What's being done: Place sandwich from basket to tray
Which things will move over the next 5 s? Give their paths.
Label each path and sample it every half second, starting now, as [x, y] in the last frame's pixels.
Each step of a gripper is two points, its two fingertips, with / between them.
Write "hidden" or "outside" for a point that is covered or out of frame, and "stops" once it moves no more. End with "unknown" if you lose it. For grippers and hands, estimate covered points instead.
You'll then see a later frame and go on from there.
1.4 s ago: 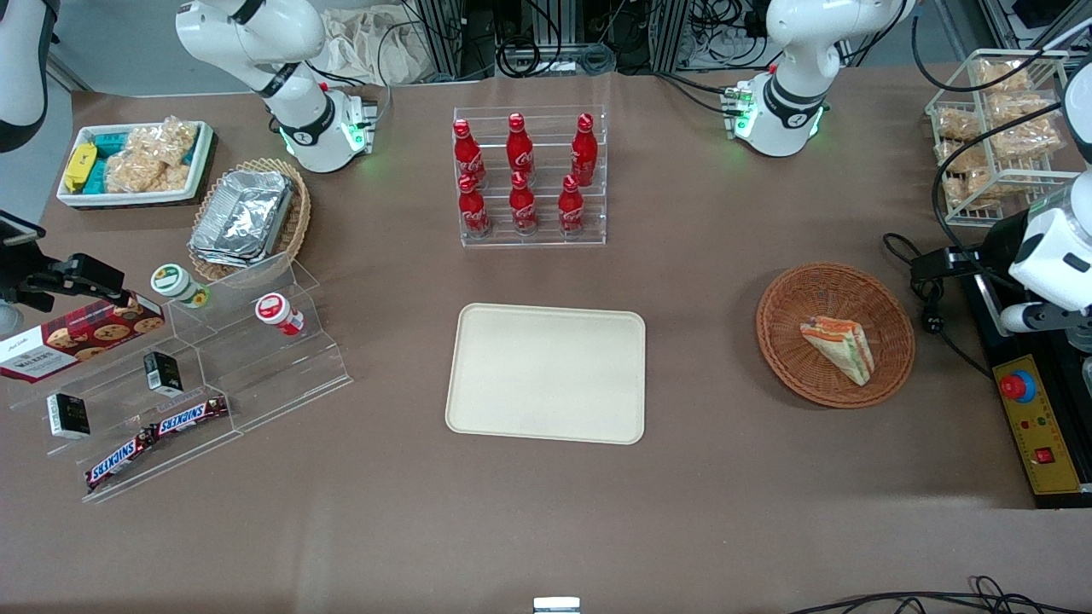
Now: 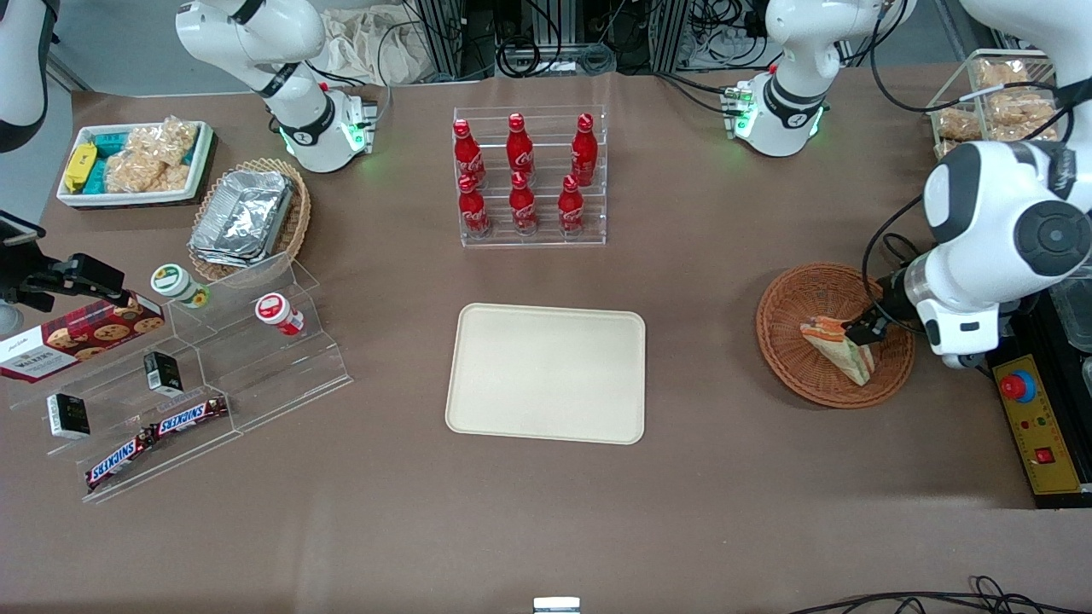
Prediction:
wrapped triangular sandwich: [840, 348] [840, 348] [840, 348] [840, 347] [840, 345] [857, 342] [886, 326] hidden hidden hidden [614, 385]
gripper: [856, 336]/[886, 295] [850, 348]/[876, 309] [852, 356]/[876, 319] [842, 360]/[865, 324] [841, 355]/[858, 329] [860, 349]/[866, 340] [904, 322]/[912, 317] [822, 322]/[832, 319] [660, 350]/[669, 349] [601, 369]/[609, 368] [608, 377]/[619, 376]

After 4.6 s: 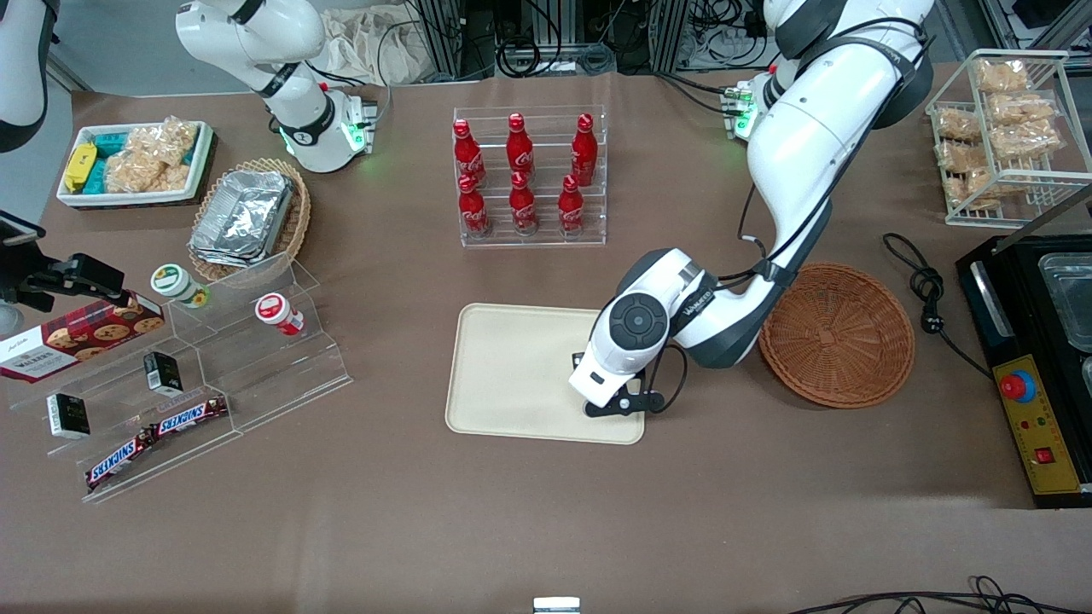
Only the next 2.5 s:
gripper: [602, 371]/[609, 370] [605, 377]/[623, 376] [611, 381]/[660, 374] [704, 358]/[759, 343] [798, 327]/[858, 313] [817, 314]/[878, 298]

